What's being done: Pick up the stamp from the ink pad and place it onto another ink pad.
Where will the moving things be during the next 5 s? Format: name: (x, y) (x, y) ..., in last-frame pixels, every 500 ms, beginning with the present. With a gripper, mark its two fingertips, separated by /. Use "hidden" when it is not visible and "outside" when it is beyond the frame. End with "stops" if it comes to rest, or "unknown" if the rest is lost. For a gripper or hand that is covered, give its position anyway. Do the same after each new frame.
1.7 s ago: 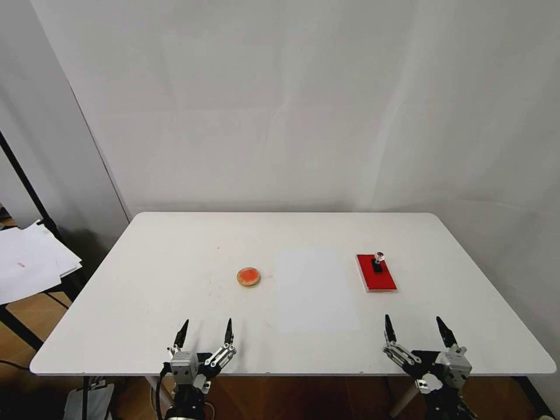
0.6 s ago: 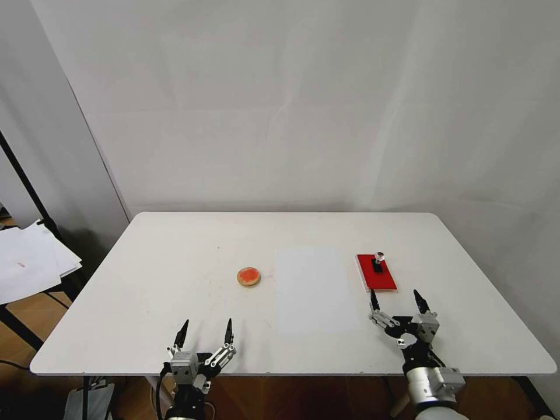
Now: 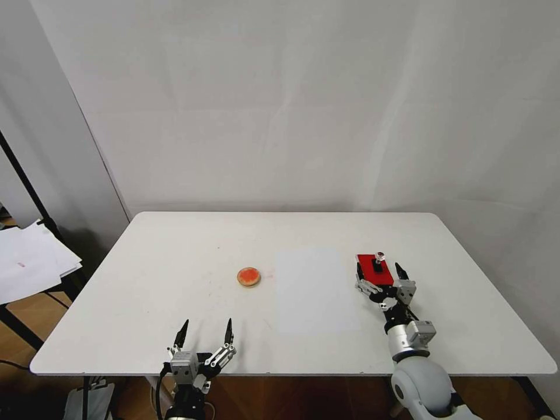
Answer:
small black and silver stamp: (378, 262) (378, 262) (378, 262) (377, 262) (376, 264) (369, 271) (350, 274) (330, 278) (317, 282) (311, 285) (305, 289)
right gripper: (358, 262)/(396, 263) (356, 257)/(392, 256) (359, 254)/(389, 254) (366, 254)/(385, 255) (372, 258)/(379, 260) (366, 265)/(373, 267) (345, 269)/(353, 271) (325, 273)/(333, 274) (311, 276)/(319, 278) (306, 280)/(314, 281) (300, 284)/(308, 285)

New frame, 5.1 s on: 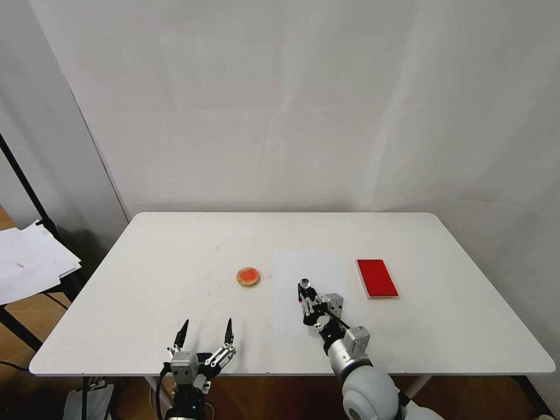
small black and silver stamp: (304, 290) (283, 255) (253, 261) (248, 265) (246, 268) stops
right gripper: (299, 284)/(307, 285) (277, 250)/(285, 251) (247, 256)/(255, 257) (242, 260)/(251, 261) (240, 263)/(249, 264) (241, 264)/(250, 264) (239, 265)/(254, 262) (234, 266)/(260, 259) (259, 271)/(293, 262) (328, 280)/(367, 273) (355, 315)/(401, 311)

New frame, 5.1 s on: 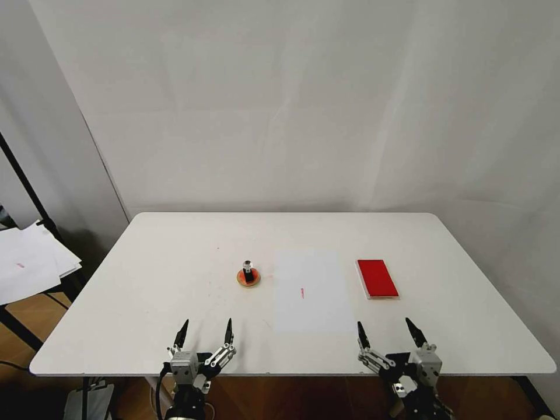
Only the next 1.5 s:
right gripper: (359, 322)/(406, 318) (351, 324)/(397, 319) (349, 324)/(394, 320) (347, 325)/(392, 321)

